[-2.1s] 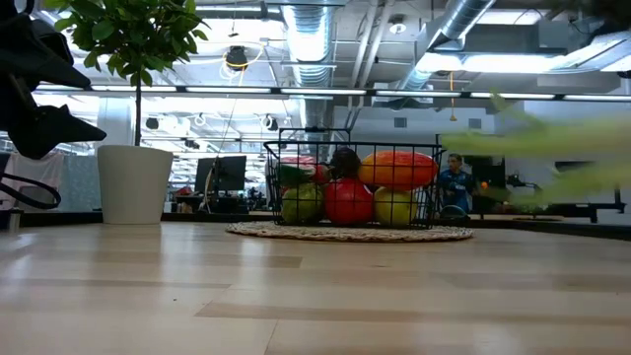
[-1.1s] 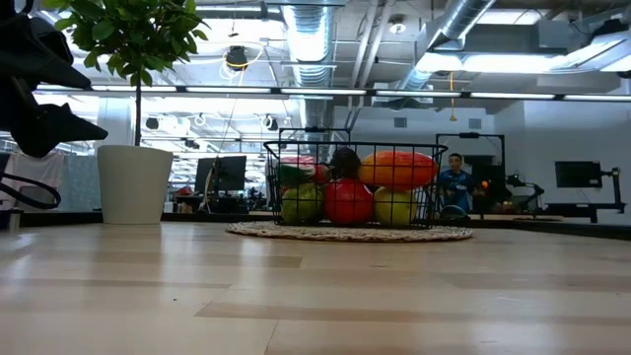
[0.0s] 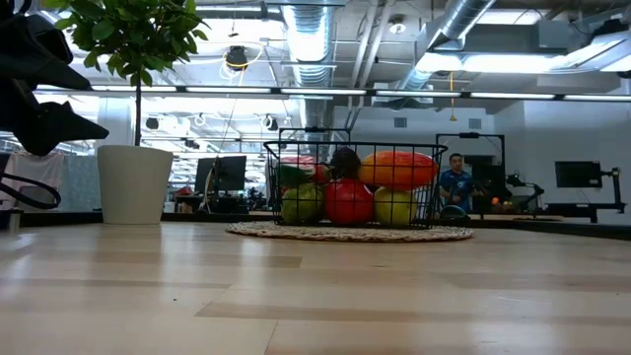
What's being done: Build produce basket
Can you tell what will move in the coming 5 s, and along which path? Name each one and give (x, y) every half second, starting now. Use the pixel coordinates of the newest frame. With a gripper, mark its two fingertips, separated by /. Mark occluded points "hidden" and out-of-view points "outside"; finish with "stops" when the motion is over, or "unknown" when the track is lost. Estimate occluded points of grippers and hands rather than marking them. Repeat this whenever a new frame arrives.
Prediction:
green celery stalk: hidden hidden (390, 0) (373, 2) (349, 63) (339, 104) (329, 144) stops
robot's left gripper: (107, 134)/(90, 90) (107, 134)/(90, 90) (107, 135)/(91, 89) (107, 135)/(91, 89) (107, 135)/(91, 90) (109, 134)/(95, 89) (111, 133)/(97, 89) (111, 133)/(98, 89) (111, 133)/(98, 89) (111, 133)/(98, 88) (120, 77)/(101, 25)
robot's right gripper: outside outside outside outside (367, 66)/(369, 65) (365, 117)/(366, 117) (369, 147)/(369, 146) (371, 156)/(372, 154) (366, 155)/(370, 146) (352, 111)/(359, 103) outside

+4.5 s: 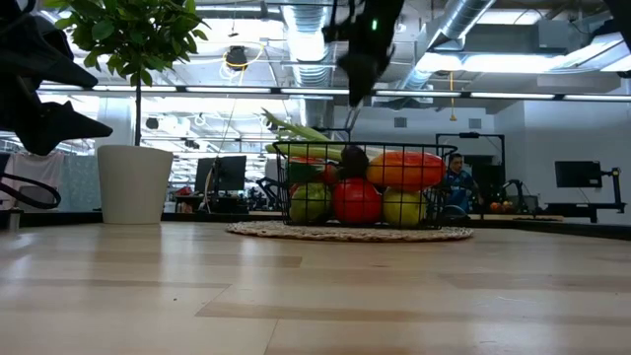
robot's left gripper: (111, 133)/(98, 88) (120, 77)/(101, 25) (123, 33)/outside (121, 30)/outside (120, 28)/outside outside outside (81, 19)/outside (16, 10)/outside (99, 54)/(1, 2) (76, 44)/outside
robot's right gripper: (352, 111)/(359, 103) outside outside (441, 5)/(460, 27) outside outside outside (504, 66)/(488, 95) (537, 24)/(503, 53) (542, 39)/(508, 66) (549, 54)/(512, 79)

